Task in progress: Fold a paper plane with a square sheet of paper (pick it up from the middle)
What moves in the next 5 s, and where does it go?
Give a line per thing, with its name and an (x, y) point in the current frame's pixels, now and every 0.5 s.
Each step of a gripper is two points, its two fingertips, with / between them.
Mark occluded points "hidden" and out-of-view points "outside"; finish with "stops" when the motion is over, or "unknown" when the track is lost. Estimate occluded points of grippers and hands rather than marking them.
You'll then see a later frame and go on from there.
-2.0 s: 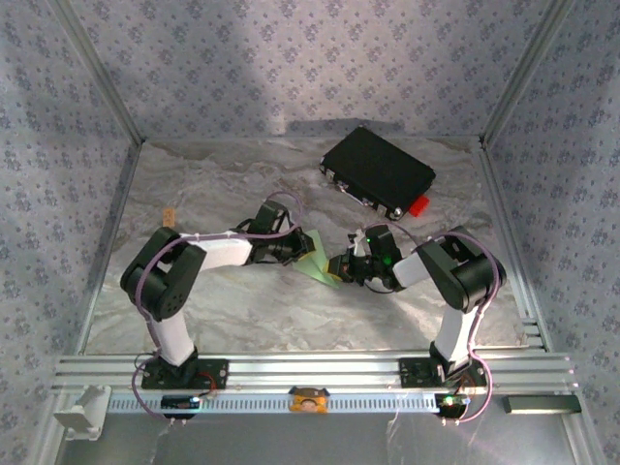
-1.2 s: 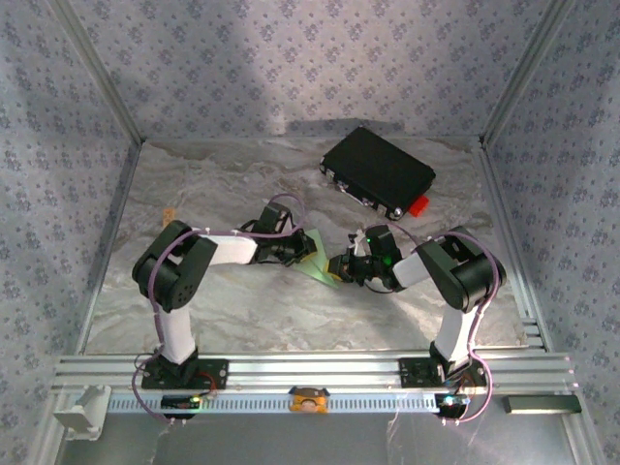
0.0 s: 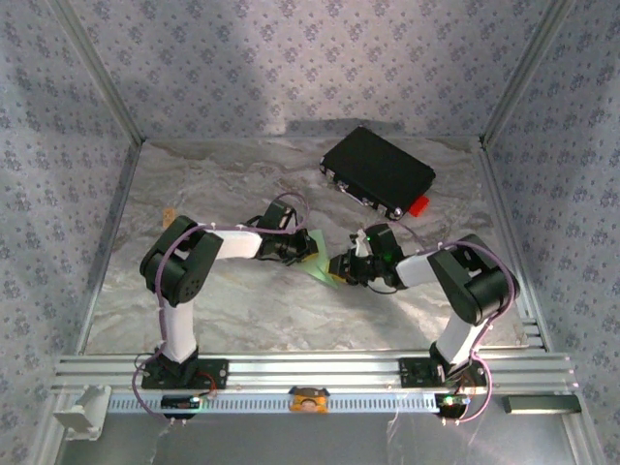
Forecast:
robot's right gripper: (326, 271)/(330, 274) (330, 276)/(334, 278) (328, 275)/(333, 277) (330, 279)/(333, 281) (330, 280)/(333, 282) (333, 283)/(335, 284) (336, 286)/(338, 287) (339, 289)/(342, 290) (321, 270)/(322, 271) (322, 275)/(322, 275) (325, 278)/(326, 278)

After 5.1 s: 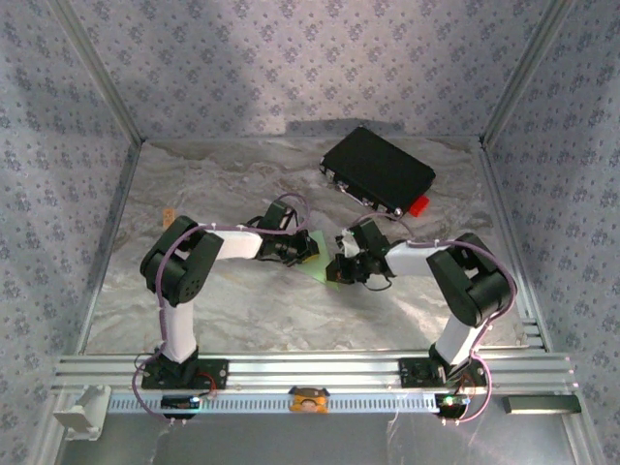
robot's left gripper: (316, 255)/(318, 254) (316, 256)/(318, 255) (316, 256)/(318, 255) (316, 256)/(318, 255) (316, 256)/(318, 255) (316, 256)/(318, 255) (316, 256)/(318, 255) (316, 255)/(318, 253) (322, 263)/(322, 263) (313, 252)/(313, 252) (303, 243)/(304, 242)
robot's right gripper: (326, 278)/(327, 278) (335, 284)/(336, 285) (343, 291)/(343, 291) (328, 278)/(329, 278) (339, 292)/(339, 292) (320, 270)/(320, 270) (326, 273)/(326, 274) stops

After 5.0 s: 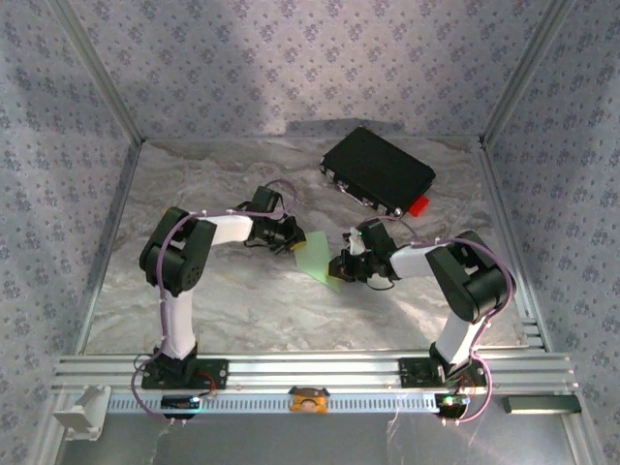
robot's left gripper: (303, 243)/(304, 242) (295, 233)/(296, 232) (299, 233)/(302, 230) (308, 249)/(311, 248) stops
robot's right gripper: (328, 274)/(328, 274) (328, 274)/(328, 274) (329, 276)/(329, 276) (329, 276)/(330, 276) (317, 266)/(318, 267) (331, 283)/(332, 283) (344, 296)/(344, 296) (340, 287)/(346, 291) (340, 290)/(347, 294) (338, 288)/(344, 292) (335, 283)/(341, 287)

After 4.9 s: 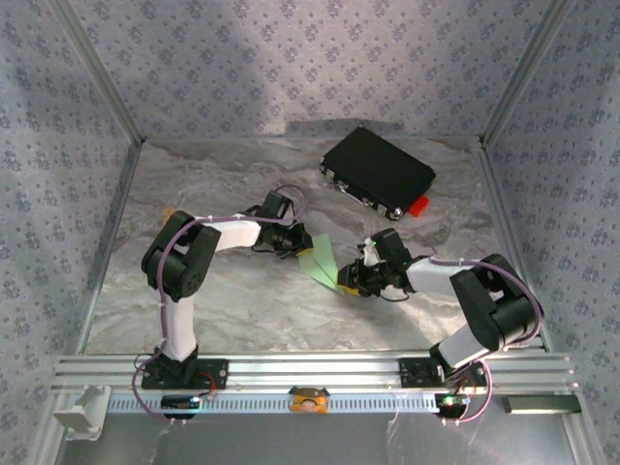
green folded paper: (319, 262) (319, 261) (319, 261) (323, 258) (338, 247) (351, 234) (358, 230) (355, 244) (349, 257) (344, 261) (343, 261)
robot's left gripper: (310, 250)/(312, 249) (310, 250)/(312, 249) (310, 250)/(312, 249) (305, 250)/(315, 245) (282, 236)/(296, 230) (268, 231)/(282, 225) (253, 233)/(268, 225) (245, 233)/(260, 225) (234, 235)/(249, 225) (252, 243)/(265, 234) (272, 242)/(283, 236)
robot's right gripper: (336, 283)/(342, 287) (336, 279)/(340, 282) (338, 280)/(340, 281) (340, 278)/(340, 278) (355, 269)/(356, 269) (366, 261)/(367, 261) (374, 259)/(375, 258) (369, 266)/(369, 266) (345, 286)/(349, 282) (351, 268)/(355, 268) (345, 277)/(348, 278)

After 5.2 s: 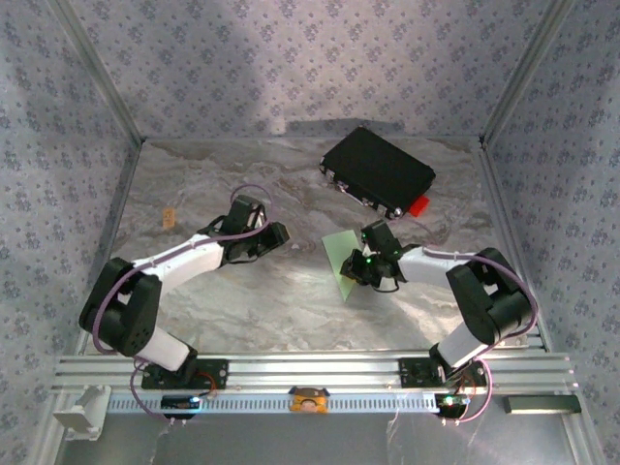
robot's left gripper: (276, 243)/(286, 237) (295, 242)/(301, 238) (338, 237)/(341, 236) (335, 251)/(338, 250) (334, 257)/(335, 256) stops
robot's right gripper: (343, 273)/(347, 276) (341, 269)/(344, 273) (372, 269)/(376, 273) (364, 270)/(369, 275) (358, 268)/(366, 276) (353, 267)/(361, 274) (351, 270)/(359, 277) (348, 274)/(356, 282) (343, 270)/(351, 277) (344, 256)/(354, 264) (342, 257)/(350, 263)

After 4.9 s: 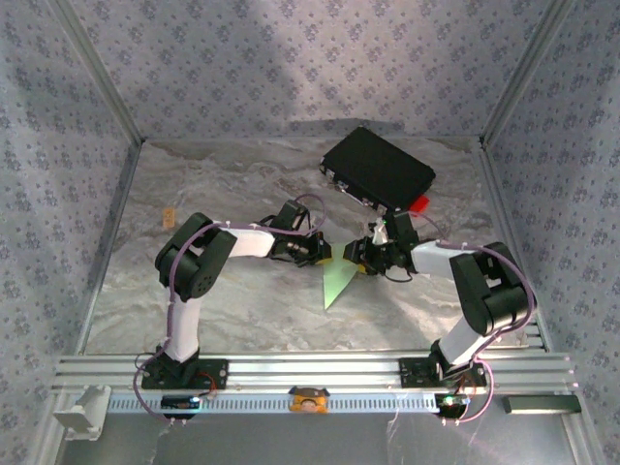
robot's left gripper: (332, 259)/(332, 259) (331, 259)/(332, 259) (331, 259)/(332, 258) (331, 259)/(332, 258) (327, 259)/(334, 255) (327, 262)/(339, 262) (332, 279)/(345, 286) (332, 280)/(341, 288) stops
robot's right gripper: (342, 257)/(350, 264) (341, 256)/(348, 262) (344, 256)/(350, 260) (348, 258)/(351, 261) (350, 258)/(351, 258) (359, 261)/(359, 261) stops

